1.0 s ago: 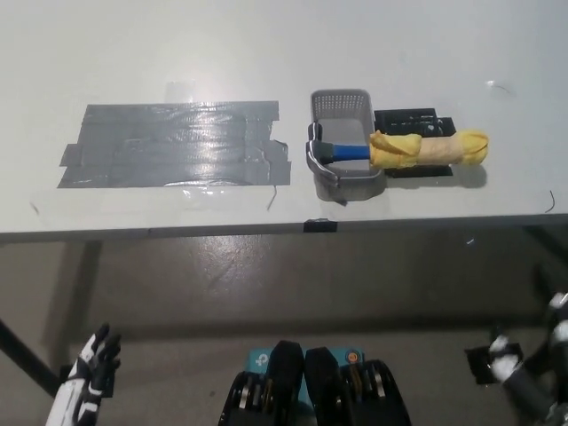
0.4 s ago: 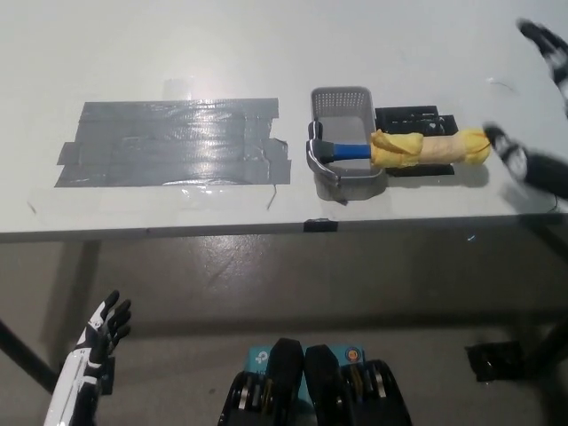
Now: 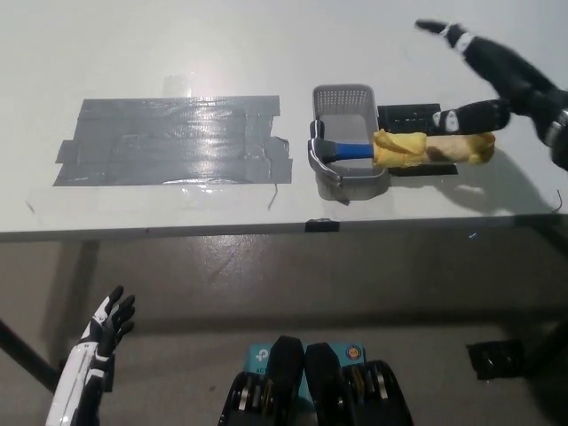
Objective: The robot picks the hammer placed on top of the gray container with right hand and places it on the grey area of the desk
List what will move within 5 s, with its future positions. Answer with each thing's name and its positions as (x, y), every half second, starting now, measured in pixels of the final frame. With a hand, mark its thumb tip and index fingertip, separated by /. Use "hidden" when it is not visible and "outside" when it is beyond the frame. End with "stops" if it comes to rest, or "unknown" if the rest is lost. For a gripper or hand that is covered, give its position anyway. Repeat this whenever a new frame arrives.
hammer with yellow-wrapped handle: (400, 150) (400, 150) (400, 150) (400, 150) (400, 150) (400, 150) (400, 150) (398, 147) (396, 138) (406, 122) (428, 100)
left hand: (112, 323)/(121, 287) (145, 330)/(138, 293) (153, 340)/(146, 299) (155, 341)/(147, 300) (155, 341)/(146, 300) (155, 341)/(145, 299) (152, 339)/(144, 299) (151, 341)/(143, 302) (148, 339)/(144, 302) (146, 327)/(145, 291) (146, 326)/(145, 291)
right hand: (433, 120)/(416, 23) (438, 162)/(401, 99) (429, 125)/(388, 71) (419, 161)/(380, 104) (419, 177)/(382, 126) (414, 183)/(382, 127) (414, 192)/(390, 132) (408, 187)/(392, 137) (392, 165)/(386, 140) (393, 144)/(386, 132) (402, 116)/(401, 116)

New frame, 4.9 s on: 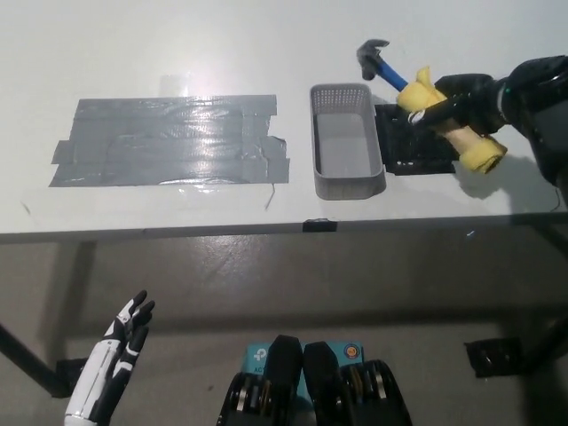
hammer with yellow-wrapped handle: (431, 106) (416, 76) (328, 74) (233, 91) (217, 108) (242, 137) (255, 149) stops
left hand: (146, 327)/(145, 291) (146, 324)/(147, 289) (154, 326)/(156, 291) (173, 331)/(174, 295) (199, 337)/(197, 299) (237, 334)/(233, 287) (259, 333)/(252, 280) (251, 322)/(250, 276) (232, 304)/(238, 271) (220, 278)/(223, 256) (189, 277)/(193, 256)
right hand: (409, 122)/(408, 124) (373, 93)/(373, 81) (284, 93)/(295, 81) (210, 116)/(204, 103) (212, 140)/(193, 122) (221, 138)/(205, 75) (221, 139)/(206, 51) (223, 3)/(266, 0) (319, 66)/(351, 0) (426, 223)/(461, 129) (460, 353)/(501, 244)

